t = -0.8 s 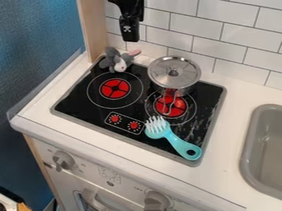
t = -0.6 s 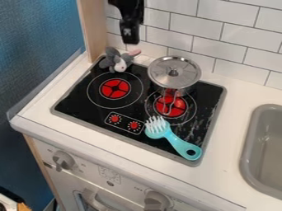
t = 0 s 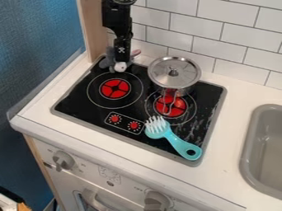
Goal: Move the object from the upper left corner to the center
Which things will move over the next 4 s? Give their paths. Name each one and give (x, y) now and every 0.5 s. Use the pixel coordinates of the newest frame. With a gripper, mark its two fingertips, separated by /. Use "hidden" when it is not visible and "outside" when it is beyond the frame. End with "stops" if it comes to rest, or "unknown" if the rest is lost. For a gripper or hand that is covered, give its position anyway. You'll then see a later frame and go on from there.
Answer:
gray plush mouse: (118, 60) (118, 59) (116, 55) (114, 52) (105, 65) (100, 82) (115, 96) (121, 102) (122, 104)
black robot gripper: (122, 61)/(126, 48) (120, 62)/(123, 54) (117, 61)/(120, 54) (114, 61)/(117, 53) (104, 75)/(107, 68) (96, 92)/(100, 85) (111, 107)/(114, 100) (116, 115)/(120, 106) (118, 118)/(124, 101)

